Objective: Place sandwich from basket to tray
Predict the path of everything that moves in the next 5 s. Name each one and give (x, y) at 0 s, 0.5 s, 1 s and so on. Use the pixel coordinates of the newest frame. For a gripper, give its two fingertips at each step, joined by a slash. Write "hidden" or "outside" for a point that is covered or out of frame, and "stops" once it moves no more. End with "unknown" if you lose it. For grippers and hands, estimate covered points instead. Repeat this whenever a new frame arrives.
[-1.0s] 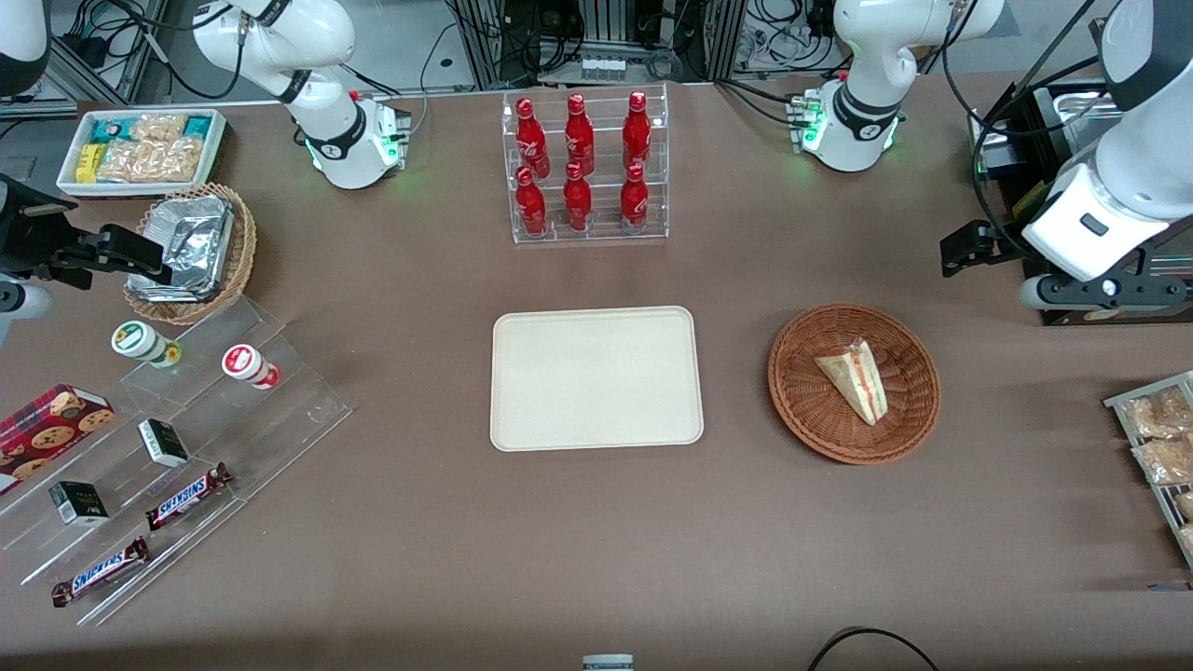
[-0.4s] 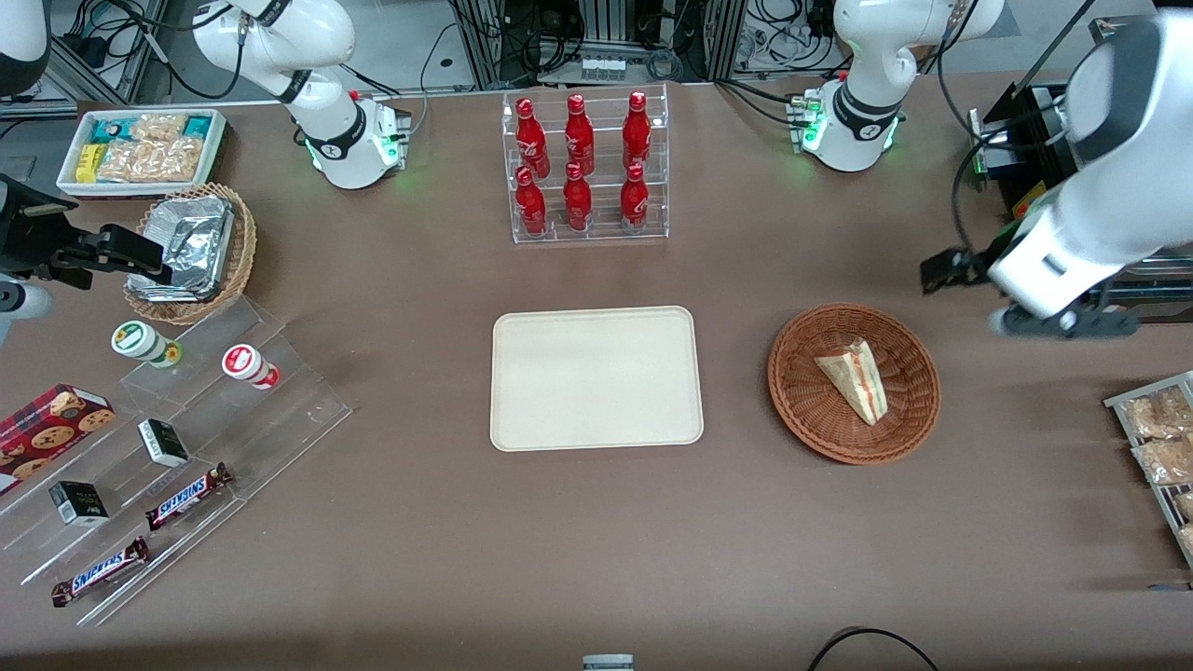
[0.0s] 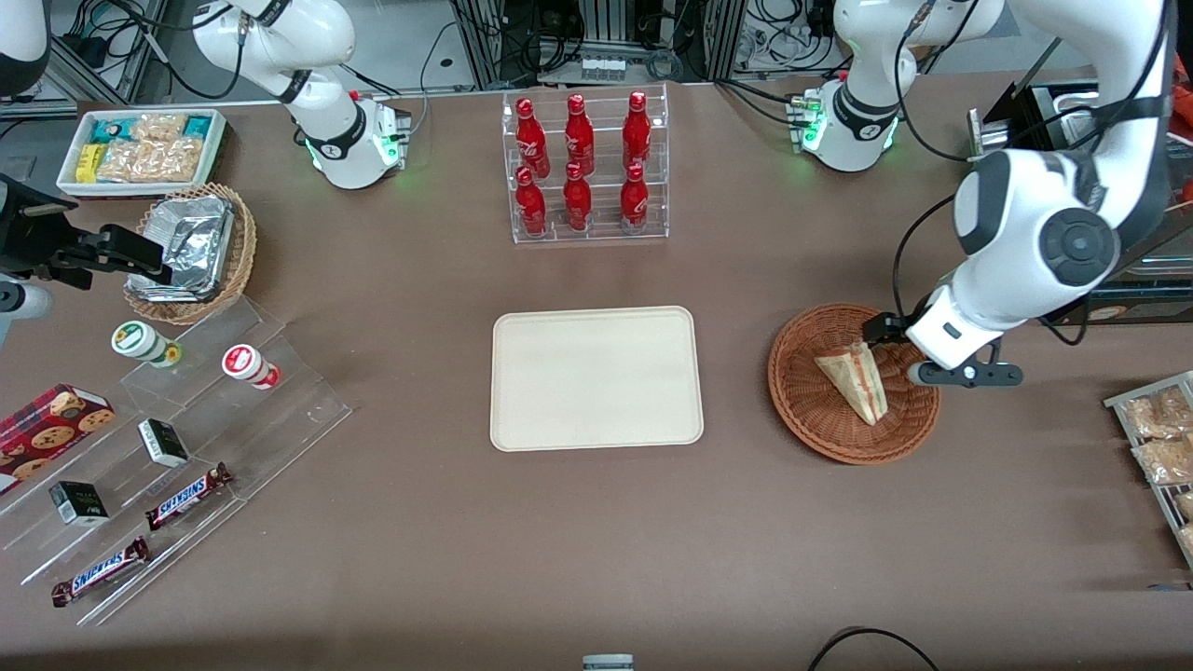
triangular sandwich: (854, 380) (854, 380) (854, 380) (854, 380) (855, 378) (834, 386) (750, 399) (639, 388) (599, 376) stops
gripper: (873, 343)/(930, 344) (858, 363)/(909, 351) (852, 382)/(888, 350) (843, 384)/(875, 350) (837, 365)/(856, 348) (849, 362)/(858, 356) (749, 372)/(757, 369) (630, 361)/(639, 359) (590, 351)/(598, 349) (591, 348)/(599, 347) (567, 356)/(607, 348)

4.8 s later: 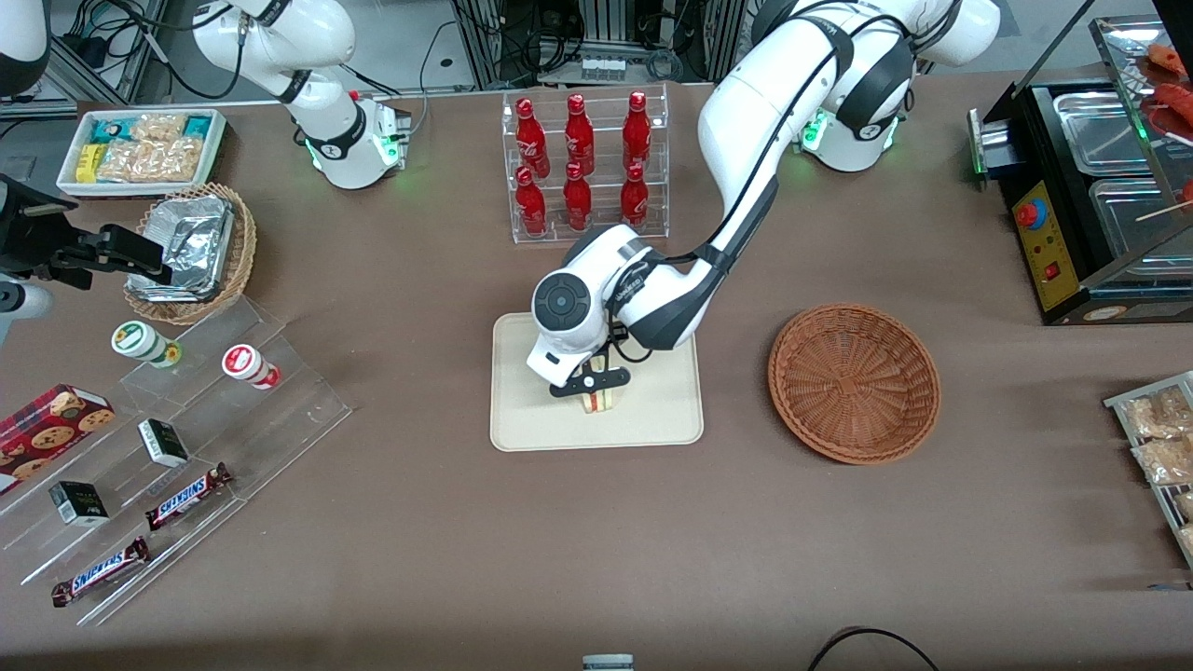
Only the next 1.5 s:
gripper: (581, 352)/(605, 347) (565, 355)/(618, 344) (649, 370)/(706, 358) (753, 388)/(814, 377)

